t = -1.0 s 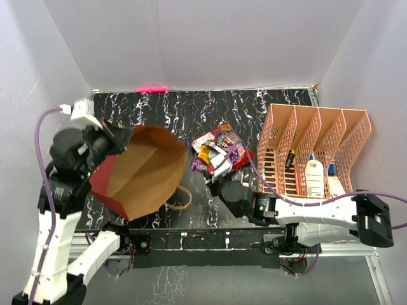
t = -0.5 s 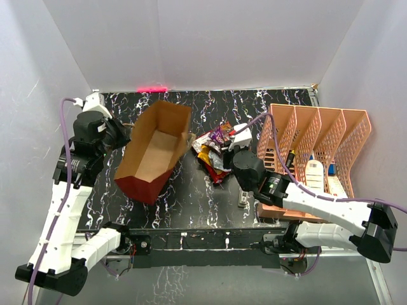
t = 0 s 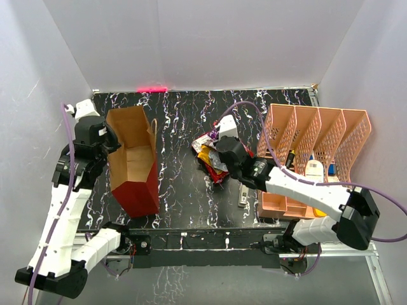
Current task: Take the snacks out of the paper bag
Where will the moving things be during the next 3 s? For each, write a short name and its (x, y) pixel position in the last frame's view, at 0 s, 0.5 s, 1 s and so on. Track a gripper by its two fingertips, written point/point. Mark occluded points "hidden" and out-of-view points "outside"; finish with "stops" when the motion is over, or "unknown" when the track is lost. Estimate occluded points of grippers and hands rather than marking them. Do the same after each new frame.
purple snack packet: (218, 134) hidden hidden hidden (223, 143) stops
robot's left gripper: (108, 138)/(112, 136) (93, 146)/(116, 137) (86, 142)/(112, 132) (86, 141)/(112, 131) (101, 136)/(125, 129) (71, 124)/(97, 119) (54, 127)/(79, 121)
robot's right gripper: (224, 142)/(224, 142) (226, 138)/(226, 138) (224, 143)/(225, 143) (215, 143)/(229, 136) (233, 140)/(255, 131) (321, 110)/(343, 104) (323, 110)/(347, 109)

